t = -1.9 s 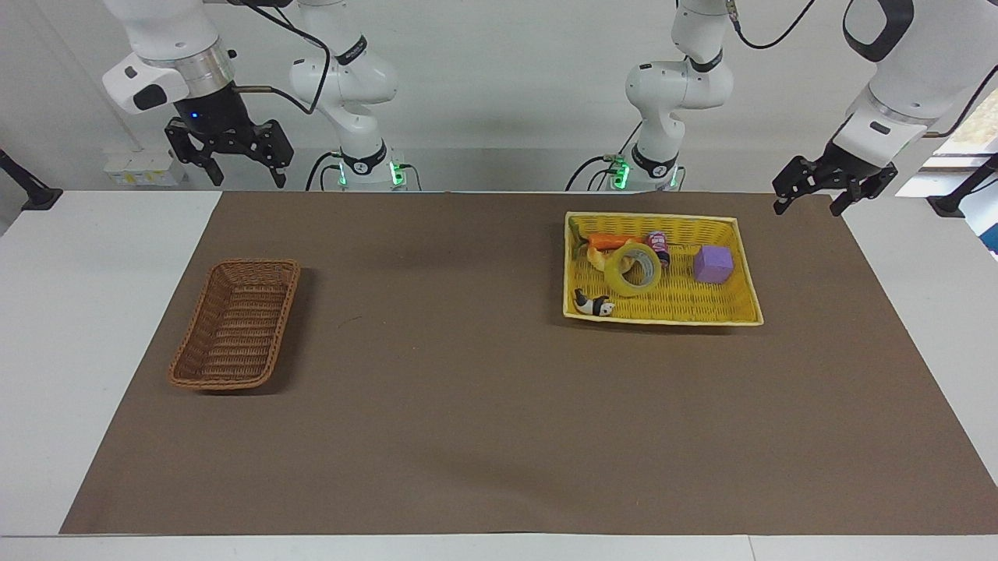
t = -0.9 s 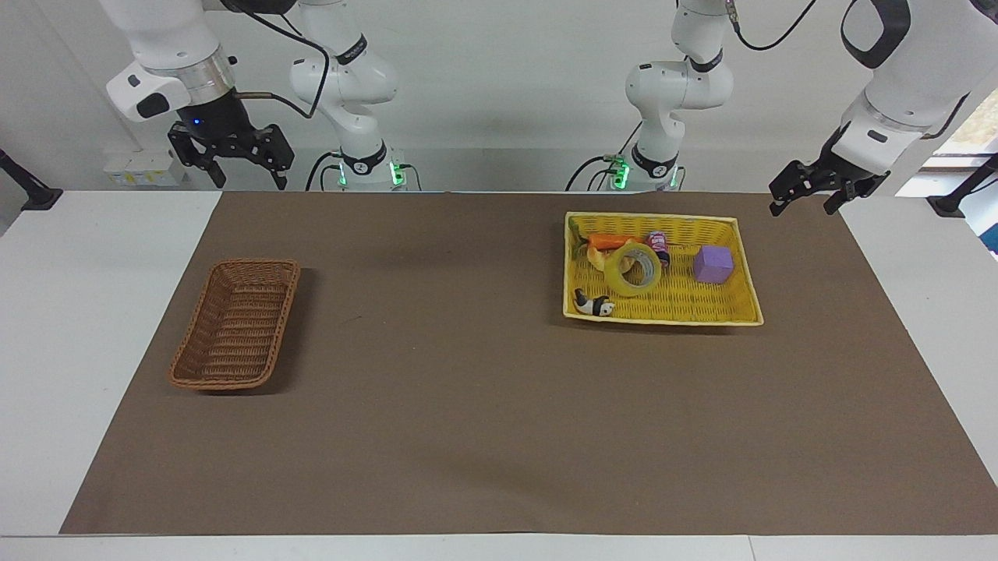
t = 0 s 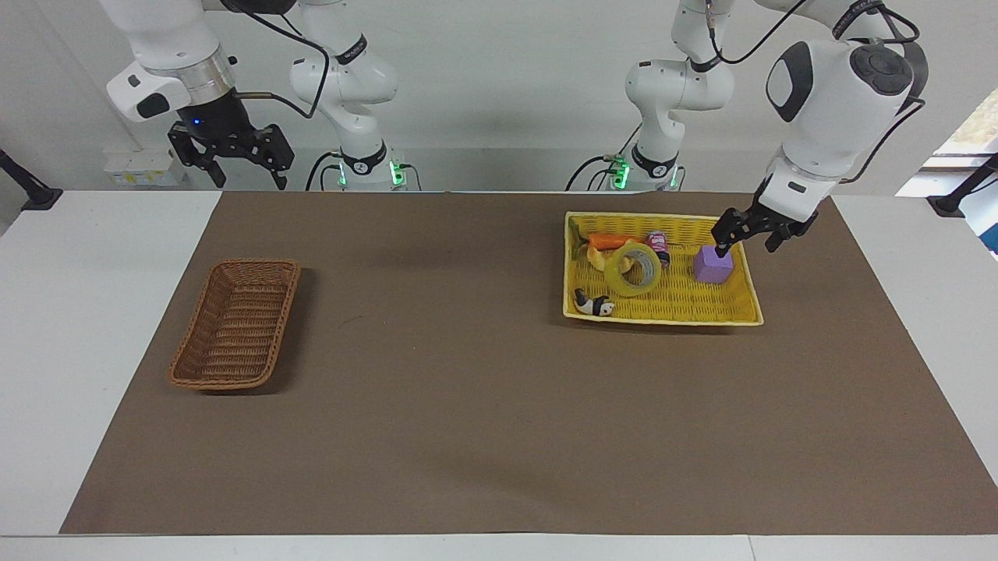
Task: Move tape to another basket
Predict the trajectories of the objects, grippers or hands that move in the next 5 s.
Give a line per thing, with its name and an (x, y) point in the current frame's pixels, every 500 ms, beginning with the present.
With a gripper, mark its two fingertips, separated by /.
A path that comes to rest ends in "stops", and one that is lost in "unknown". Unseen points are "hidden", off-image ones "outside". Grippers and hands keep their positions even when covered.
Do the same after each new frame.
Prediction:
yellow tape roll: (633, 270) (633, 270) (633, 270) (633, 270) (630, 268) (625, 265) (635, 272) (646, 273) (631, 258) (567, 227) (519, 212)
robot's left gripper: (715, 260)/(761, 254) (699, 265)/(743, 260) (687, 274)/(729, 269) (654, 280)/(693, 274) (636, 270)/(667, 263) (636, 263)/(644, 261) (652, 270)/(661, 268) (665, 269)/(674, 267) (621, 240)/(631, 238) (560, 221)/(570, 220) (508, 204)/(518, 205)
robot's right gripper: (224, 182)/(281, 184) (224, 182)/(281, 184) (224, 182)/(281, 184) (223, 182)/(280, 184) (223, 182)/(279, 184) (223, 183)/(280, 185) (223, 182)/(280, 184) (229, 181)/(286, 182) (293, 194)/(346, 184) (370, 207)/(417, 186) (410, 220)/(449, 197)

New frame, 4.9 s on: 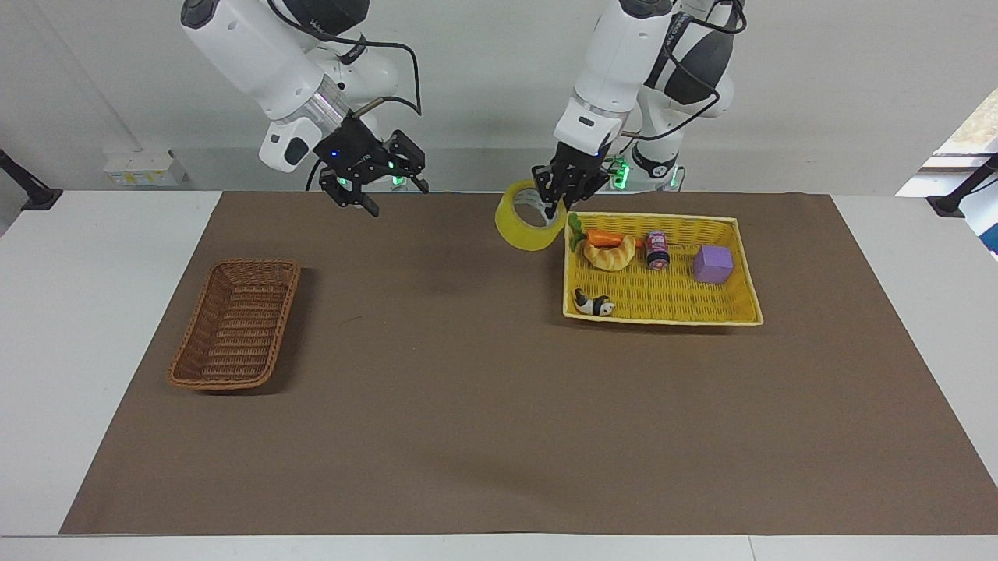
yellow tape roll: (530, 217) (484, 198) (459, 188) (451, 192) (445, 196) (422, 195) (327, 206) (266, 266) (241, 297) (234, 306) (239, 314)
robot's left gripper: (515, 205)/(525, 206) (497, 199)/(507, 201) (476, 190)/(486, 193) (471, 196)/(481, 198) (461, 186)/(487, 193) (511, 203)/(548, 206) (617, 238)/(657, 237) (706, 251)/(750, 249) (751, 244)/(803, 244) (768, 213)/(822, 214) (772, 214)/(827, 214)
robot's right gripper: (404, 218)/(444, 195) (427, 212)/(460, 188) (433, 202)/(465, 179) (439, 194)/(457, 182) (443, 195)/(443, 195) (432, 196)/(432, 196) (318, 211)/(318, 211) (252, 286)/(252, 286) (238, 300)/(238, 300) (238, 309)/(238, 309) (243, 315)/(243, 315)

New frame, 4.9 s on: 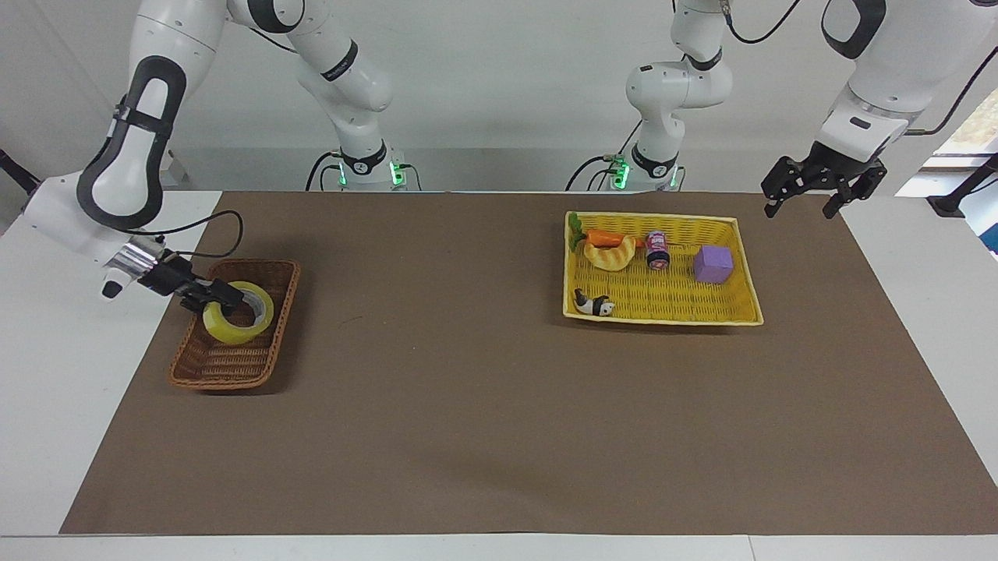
robot's right gripper: (242, 315)/(242, 315) (246, 317)/(250, 316) (232, 320)/(251, 312) (202, 324)/(232, 310) (174, 319)/(220, 308) (216, 287)/(269, 288) (255, 230)/(310, 237) (239, 168)/(294, 175) (242, 175)/(298, 179) stops

